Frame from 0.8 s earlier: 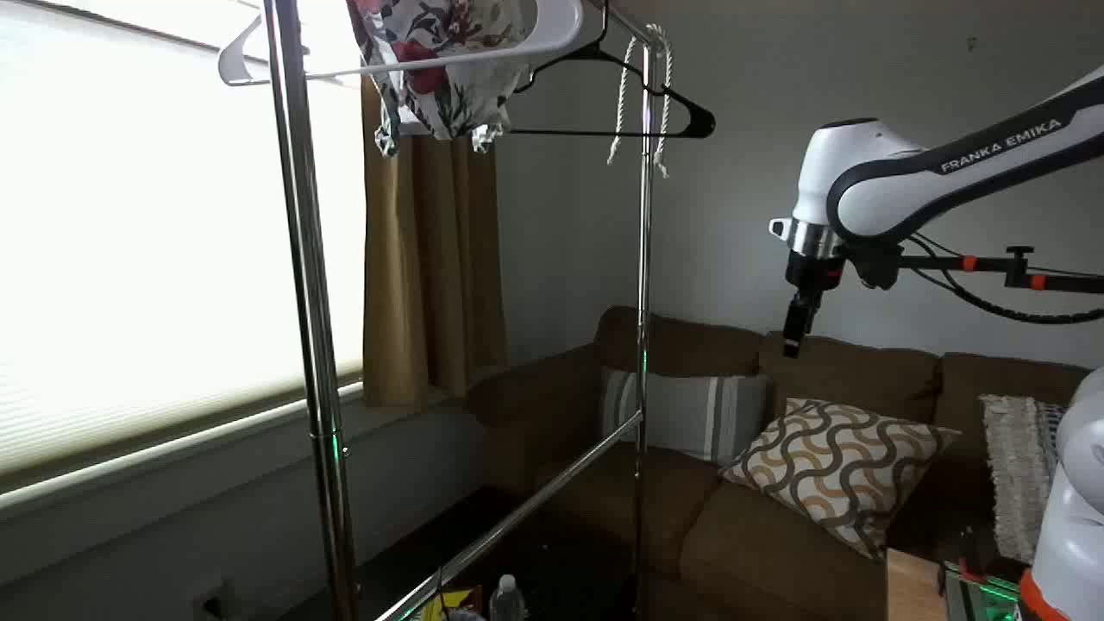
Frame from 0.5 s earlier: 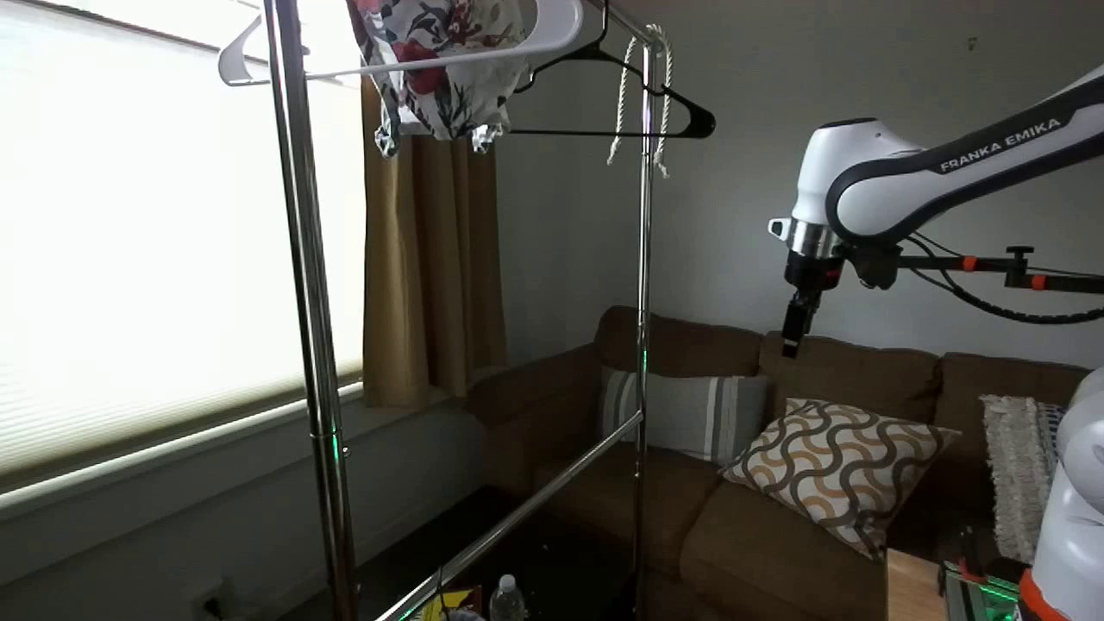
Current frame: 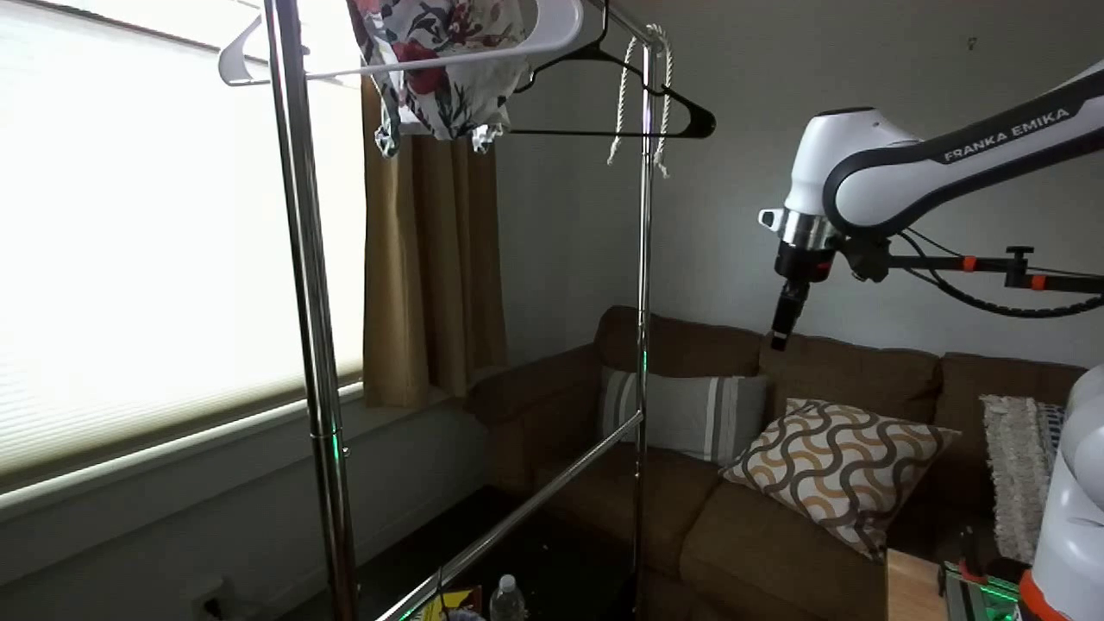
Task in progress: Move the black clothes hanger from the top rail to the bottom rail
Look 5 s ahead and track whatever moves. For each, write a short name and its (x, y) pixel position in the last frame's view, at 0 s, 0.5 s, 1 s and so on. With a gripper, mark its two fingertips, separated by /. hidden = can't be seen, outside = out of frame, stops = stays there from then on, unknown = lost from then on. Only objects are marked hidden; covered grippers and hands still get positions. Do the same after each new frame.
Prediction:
black clothes hanger: (602, 90) (602, 90) (602, 90) (602, 90) (602, 90) (602, 90) (602, 90) (602, 90) (602, 90) (602, 77) (637, 31)
gripper: (787, 325)/(778, 349) (785, 244)/(777, 262) (782, 159)/(772, 171) (772, 155)/(765, 162) (780, 107)/(775, 100) (763, 118)/(762, 109) (732, 106)/(737, 93) (692, 115)/(693, 102) (690, 137)/(693, 130) (695, 132)/(696, 131) (727, 83)/(729, 83)

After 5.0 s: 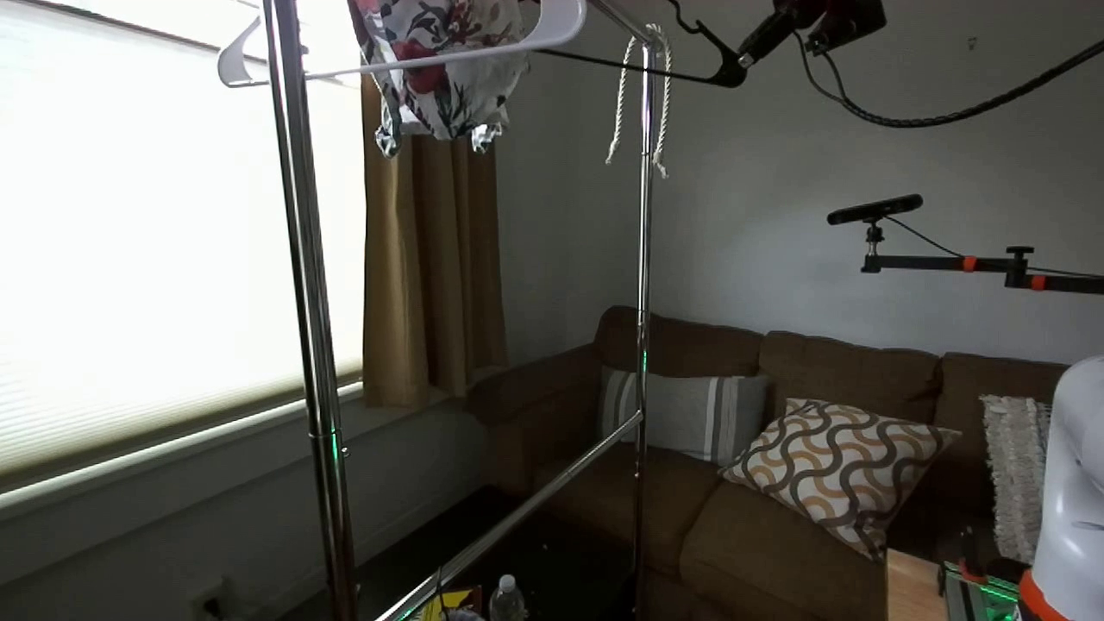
black clothes hanger: (637, 31) (662, 169) (707, 284) (726, 364) (730, 415) (732, 439) (717, 425) (697, 431) (678, 436) (680, 451) (681, 466)
gripper: (727, 83)/(729, 83) (777, 179)/(779, 179) (822, 293)/(824, 294) (836, 311)/(837, 312) (822, 367)/(822, 369) (825, 395)/(825, 397) (788, 379)/(787, 381) (764, 400)/(763, 402) (752, 396)/(751, 397) (747, 402)/(746, 403) (753, 417)/(751, 418)

